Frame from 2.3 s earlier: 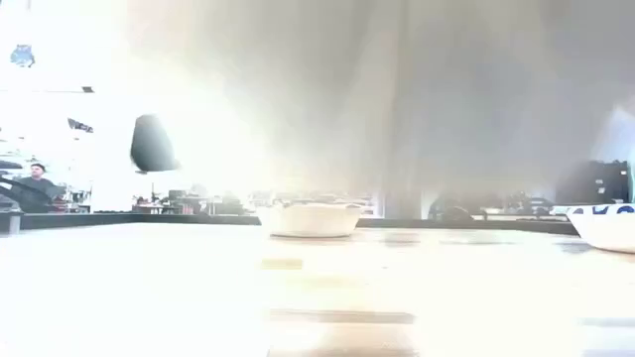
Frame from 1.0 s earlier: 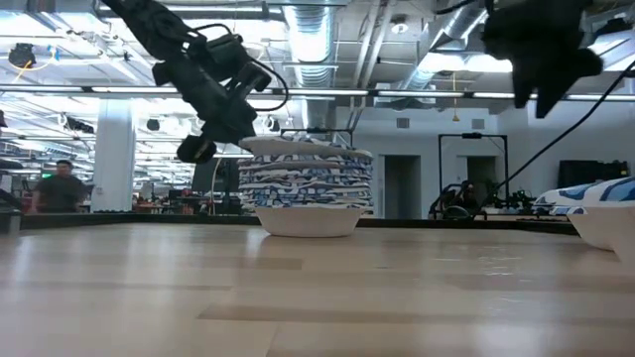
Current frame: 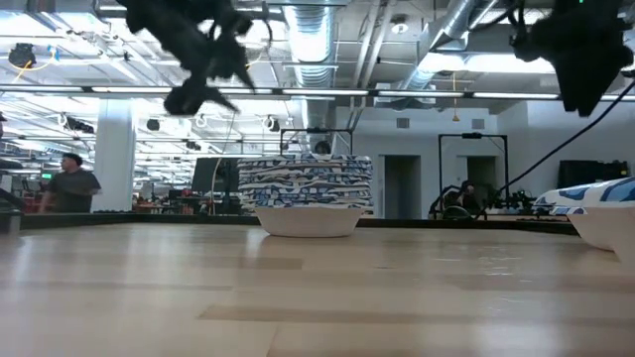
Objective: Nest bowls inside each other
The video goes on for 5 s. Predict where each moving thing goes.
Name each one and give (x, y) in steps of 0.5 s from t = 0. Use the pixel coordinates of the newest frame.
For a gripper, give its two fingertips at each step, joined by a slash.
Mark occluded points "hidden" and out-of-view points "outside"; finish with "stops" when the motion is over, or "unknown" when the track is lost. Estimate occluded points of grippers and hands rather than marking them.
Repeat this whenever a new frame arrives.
blue-patterned paper bowl: (625, 228) (625, 228) (625, 228) (625, 228) (625, 228) (625, 228) (625, 228) (596, 211) (559, 189) (523, 167) (440, 132)
left gripper: (239, 112)/(255, 91) (256, 25)/(265, 12) (272, 14)/(271, 0) (280, 24)/(270, 0) (276, 15)/(265, 0) (268, 17)/(261, 0) (265, 23)/(258, 5) (266, 31)/(260, 13) (268, 41)/(265, 22) (271, 51)/(269, 31) (250, 44)/(249, 24)
right gripper: (569, 112)/(584, 118) (582, 151)/(593, 157) (610, 184)/(625, 185) (542, 158)/(570, 167) (517, 171)/(558, 178) (528, 186)/(575, 189) (557, 203)/(606, 202) (543, 191)/(580, 190) (518, 172)/(539, 170) (493, 153)/(498, 151) (436, 122)/(441, 120)

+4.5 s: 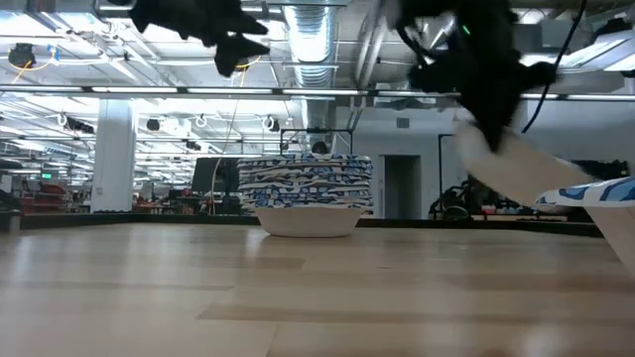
blue-patterned paper bowl: (523, 167) (440, 132) (358, 97) (336, 106) (329, 125) (323, 144) (319, 154) (317, 161) stops
left gripper: (271, 51)/(269, 31) (250, 44)/(249, 24) (228, 37)/(229, 17) (218, 34)/(220, 14) (211, 32)/(214, 12) (204, 29)/(208, 9) (203, 36)/(207, 16) (203, 45)/(208, 24) (214, 55)/(218, 33) (232, 65)/(235, 41) (232, 65)/(235, 42)
right gripper: (493, 153)/(498, 151) (436, 122)/(441, 120) (379, 91)/(384, 89) (369, 102)/(374, 100) (369, 125)/(374, 123) (370, 147)/(375, 145) (391, 125)/(396, 123) (416, 91)/(422, 89) (485, 109)/(493, 106) (581, 161)/(593, 157) (601, 192)/(617, 186)

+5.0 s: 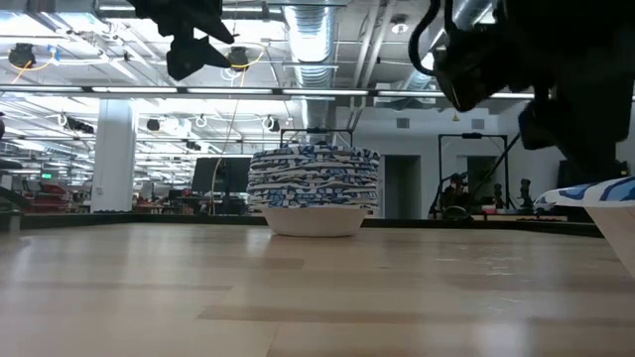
blue-patterned paper bowl: (633, 222) (633, 222) (633, 222) (633, 223) (590, 209) (486, 172) (382, 135) (318, 128) (315, 158) (313, 164) (313, 164)
left gripper: (232, 65)/(235, 42) (237, 60)/(239, 36) (241, 56)/(243, 31) (244, 53)/(245, 29) (244, 56)/(244, 33) (240, 59)/(240, 36) (236, 62)/(236, 40) (234, 63)/(233, 42) (235, 63)/(234, 41) (239, 59)/(238, 36) (253, 48)/(251, 25)
right gripper: (601, 192)/(617, 186) (614, 197)/(624, 192) (627, 201)/(631, 197) (633, 204)/(633, 201) (598, 192)/(599, 191) (507, 160)/(510, 159) (415, 128)/(421, 127) (358, 120)/(368, 120) (359, 137)/(373, 142) (419, 113)/(437, 123) (586, 88)/(602, 95)

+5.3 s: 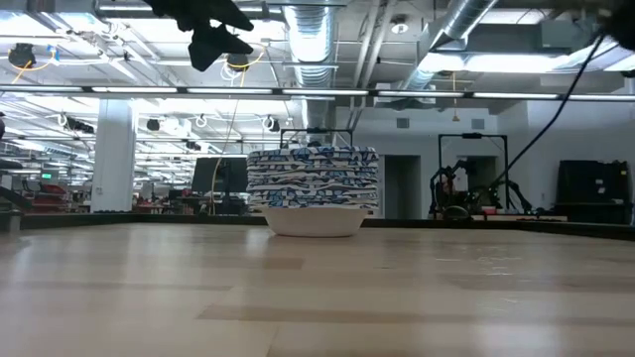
blue-patterned paper bowl: hidden hidden hidden hidden hidden hidden hidden hidden (396, 112) (333, 109) (327, 117)
left gripper: (254, 51)/(253, 28) (254, 52)/(253, 29) (252, 48)/(248, 26) (250, 50)/(246, 29) (249, 51)/(245, 31) (251, 49)/(247, 28) (258, 42)/(255, 20) (265, 45)/(263, 22) (270, 36)/(268, 15) (263, 13)/(260, 0) (263, 13)/(260, 0)
right gripper: (633, 79)/(633, 84) outside outside outside outside outside outside outside (437, 111)/(443, 110) (378, 115)/(383, 114) (379, 119)/(384, 118)

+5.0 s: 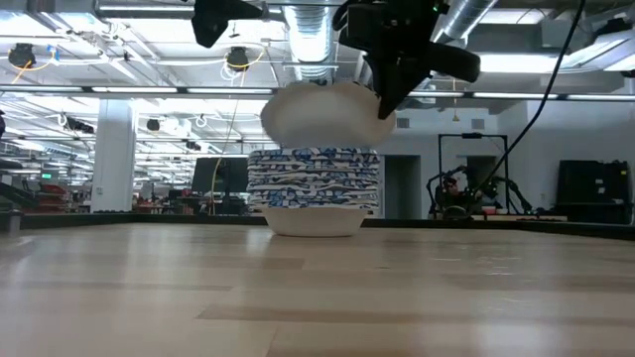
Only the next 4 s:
blue-patterned paper bowl: (327, 117) (314, 132) (310, 133) (298, 130) (306, 142) (311, 156) stops
left gripper: (263, 13)/(260, 0) (263, 14)/(260, 0) (263, 9)/(260, 0) (265, 0)/(261, 0) (266, 0)/(262, 0) outside outside outside (109, 10)/(103, 0)
right gripper: (379, 119)/(384, 118) (368, 133)/(373, 132) (361, 125)/(366, 124) (339, 93)/(345, 94) (347, 93)/(352, 96) outside outside outside (549, 27)/(561, 30)

